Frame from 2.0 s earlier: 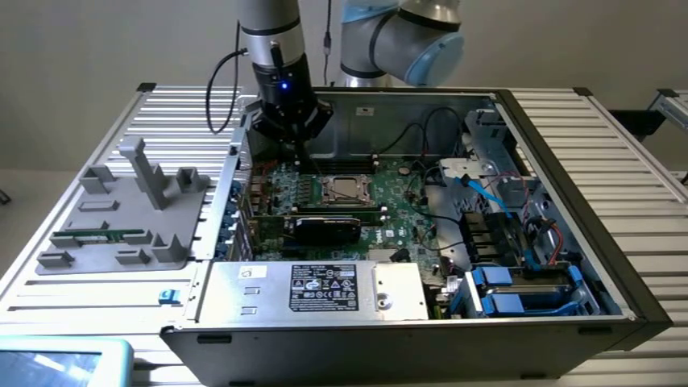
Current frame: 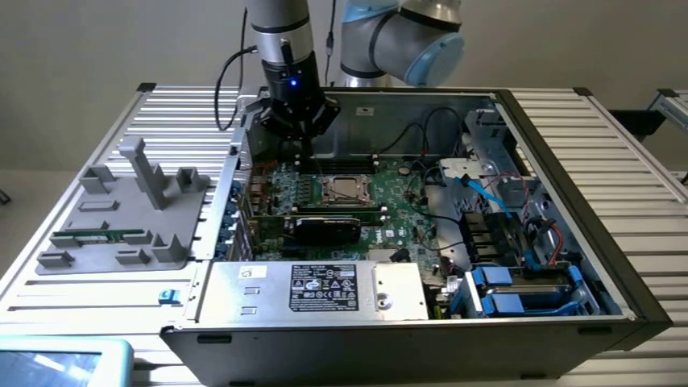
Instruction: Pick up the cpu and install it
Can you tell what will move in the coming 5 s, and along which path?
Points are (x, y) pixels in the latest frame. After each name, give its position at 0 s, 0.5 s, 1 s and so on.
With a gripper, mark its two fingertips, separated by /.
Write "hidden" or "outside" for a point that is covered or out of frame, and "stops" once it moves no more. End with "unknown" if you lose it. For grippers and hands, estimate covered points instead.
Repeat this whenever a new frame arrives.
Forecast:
metal CPU socket lever: (317, 160) (323, 160) (330, 160) stops
black robot gripper: (307, 153)/(310, 147) (315, 154)/(317, 149) (324, 155)/(326, 149) (329, 155)/(330, 149) (329, 155)/(330, 149) (328, 157)/(329, 151) (326, 158)/(328, 153) (325, 159)/(327, 154) stops

